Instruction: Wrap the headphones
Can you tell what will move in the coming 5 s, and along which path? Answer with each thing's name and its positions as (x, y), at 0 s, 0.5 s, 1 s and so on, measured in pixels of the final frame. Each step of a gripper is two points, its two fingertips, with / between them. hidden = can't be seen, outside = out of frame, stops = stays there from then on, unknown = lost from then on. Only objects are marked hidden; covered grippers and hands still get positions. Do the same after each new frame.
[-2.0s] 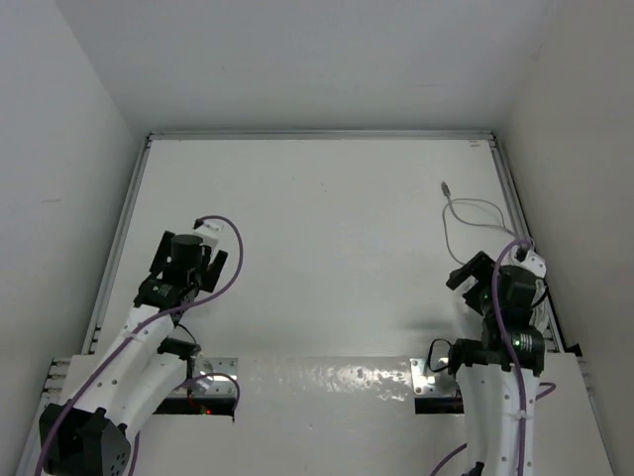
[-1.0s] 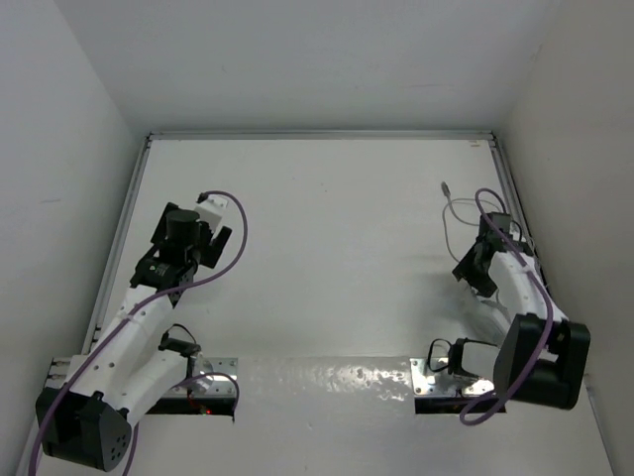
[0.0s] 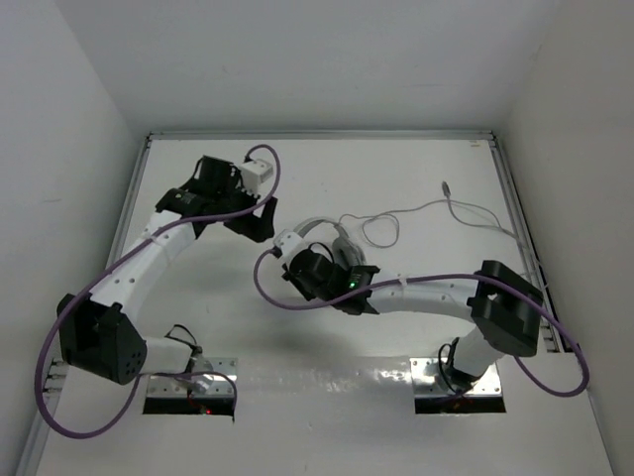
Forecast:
white wired headphones: (325, 252) (300, 236) (291, 227) (274, 203) (275, 178) (288, 172) (289, 179) (300, 187) (303, 192) (308, 177) (310, 135)
robot's left gripper: (250, 221)/(274, 235) (263, 229)/(280, 238) (247, 221)/(248, 222) (234, 186)/(236, 186) (231, 159)/(233, 159) (253, 155)/(255, 156) (257, 160)/(259, 161) (272, 165)/(274, 166) (275, 169)/(277, 170) (278, 162)/(280, 163) (275, 117)/(277, 118)
robot's right gripper: (299, 276)/(299, 276) (269, 264)/(269, 264) (253, 273)/(276, 243) (364, 187)/(405, 167) (360, 204)/(391, 193) (357, 170)/(357, 170) (360, 122)/(360, 122) (336, 93)/(336, 93) (318, 99)/(318, 99) (326, 116)/(326, 116) (312, 153)/(335, 147)

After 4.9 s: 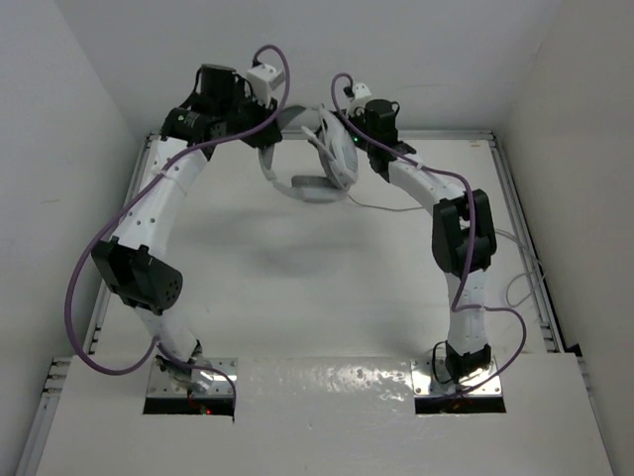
white wired headphones: (312, 156) (299, 76) (276, 55) (267, 62) (258, 71) (266, 118) (288, 176) (289, 179) (293, 179) (295, 142) (295, 84)
robot's left gripper: (280, 137)/(281, 138) (264, 66)/(266, 67) (247, 66)/(249, 66) (244, 87)/(245, 86) (225, 89)/(226, 89) (223, 96)/(224, 96) (262, 156)/(264, 157) (270, 144)/(271, 146) (274, 144)/(275, 146) (281, 112)/(282, 114) (263, 67)/(265, 68)
robot's right gripper: (310, 137)/(333, 131) (321, 180)/(342, 173) (326, 194)/(326, 194) (269, 250)/(269, 250) (267, 254)/(267, 254) (259, 231)/(259, 231) (325, 133)/(325, 133) (367, 120)/(367, 120) (366, 140)/(366, 140) (340, 149)/(356, 145) (334, 205)/(346, 205)

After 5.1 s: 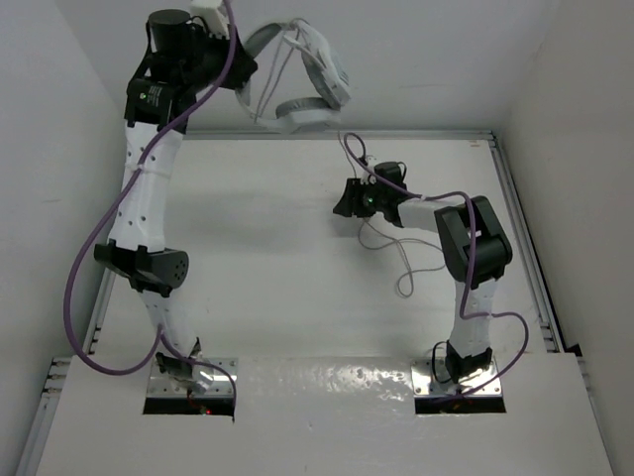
white wired headphones: (295, 77) (272, 53) (248, 60) (258, 112) (288, 179) (304, 167) (308, 166) (317, 141) (319, 111) (301, 76) (269, 59)
robot's left gripper: (256, 64)/(258, 64) (229, 61)/(231, 60) (210, 75)/(211, 74) (224, 118)/(226, 118) (261, 152)/(262, 153) (281, 133)/(282, 134) (287, 139)/(288, 140) (294, 112)/(295, 113) (293, 84)/(294, 85) (252, 54)/(254, 54) (227, 60)/(229, 59)
robot's right gripper: (335, 210)/(344, 210) (279, 237)/(279, 237) (258, 270)/(258, 270) (248, 222)/(248, 222) (344, 139)/(344, 139) (395, 119)/(395, 119) (387, 119)/(387, 119) (374, 141)/(382, 140) (343, 179)/(352, 179) (332, 205)/(333, 205) (283, 237)/(283, 236)

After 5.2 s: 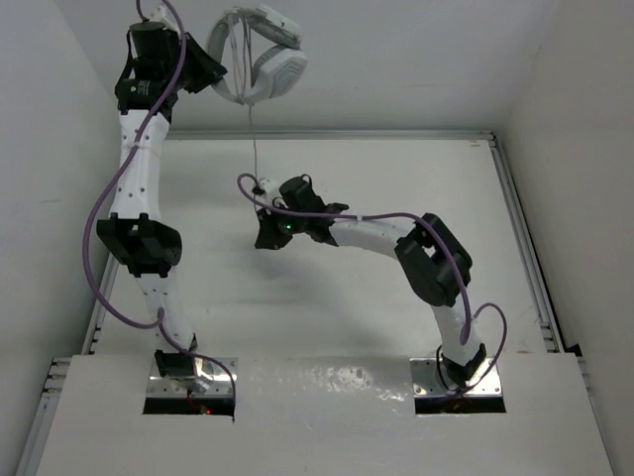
white wired headphones: (258, 56) (260, 83) (279, 175) (289, 176) (298, 173) (305, 164) (308, 149) (310, 145) (312, 138) (309, 128) (286, 85)
robot's left gripper: (226, 70)/(228, 69) (226, 96)/(227, 95) (248, 160)/(249, 161) (254, 155)/(256, 156) (274, 140)/(275, 142) (284, 134)/(286, 136) (289, 113)/(291, 115) (287, 112)/(288, 113) (288, 105)/(289, 106) (287, 103)/(288, 104) (254, 61)/(256, 61)
robot's right gripper: (258, 245)/(258, 245) (248, 251)/(248, 251) (263, 192)/(263, 192) (337, 157)/(338, 156) (356, 134)/(357, 133) (347, 141)/(350, 140) (331, 178)/(350, 171) (334, 204)/(351, 199) (362, 204)/(379, 199) (333, 180)/(335, 179) (310, 193)/(310, 193)

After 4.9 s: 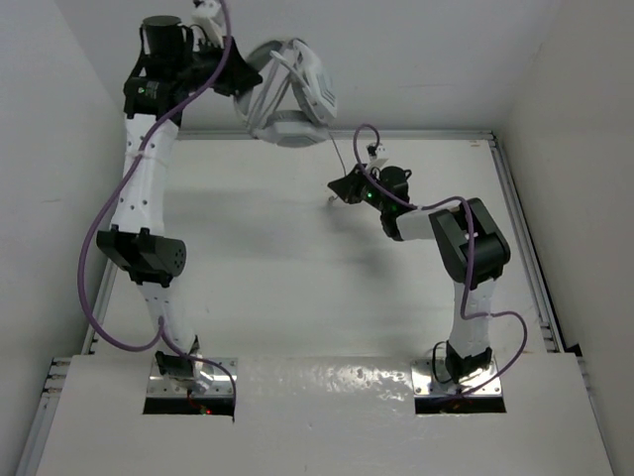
white wired headphones: (287, 93) (283, 64) (278, 105) (276, 176) (299, 187) (302, 188) (307, 185) (315, 179) (323, 171) (318, 185) (315, 188)
robot's left gripper: (264, 78)/(265, 79) (262, 60)/(263, 60) (248, 108)/(250, 108) (247, 163)/(249, 164) (275, 166)/(276, 168) (277, 162)/(278, 164) (279, 154)/(280, 156) (290, 148)/(292, 149) (300, 142)/(301, 144) (298, 156)/(300, 158) (295, 162)/(297, 163)
robot's right gripper: (329, 184)/(329, 184) (250, 211)/(250, 211) (230, 234)/(230, 234) (257, 210)/(257, 210) (326, 164)/(326, 164) (330, 160)/(330, 160) (338, 149)/(338, 149) (354, 141)/(354, 141) (356, 137)/(356, 137) (354, 133)/(359, 129) (374, 160)/(377, 159)

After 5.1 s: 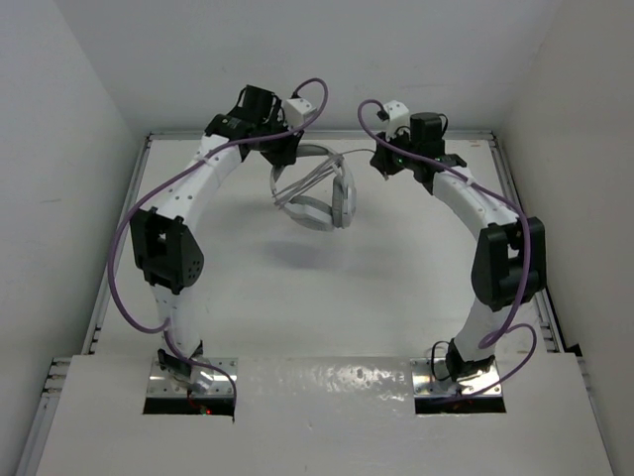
white wired headphones: (315, 187) (326, 174) (327, 163) (317, 153) (292, 146) (249, 182) (233, 217) (230, 243) (236, 238) (243, 216) (239, 202)
robot's left gripper: (294, 160)/(296, 161) (305, 146)/(307, 147) (304, 135)/(306, 136) (289, 128)/(291, 129) (255, 133)/(257, 134) (206, 173)/(208, 173) (191, 209)/(194, 210) (192, 232)/(194, 233) (202, 220)/(205, 221) (212, 204)/(214, 204) (206, 195)/(208, 195)
robot's right gripper: (374, 160)/(377, 158) (352, 157)/(355, 156) (349, 186)/(375, 176) (375, 230)/(401, 219) (377, 193)/(398, 183) (372, 205)/(393, 195) (364, 220)/(384, 206) (359, 232)/(378, 216) (326, 192)/(326, 192) (305, 180)/(305, 180) (263, 158)/(263, 158)

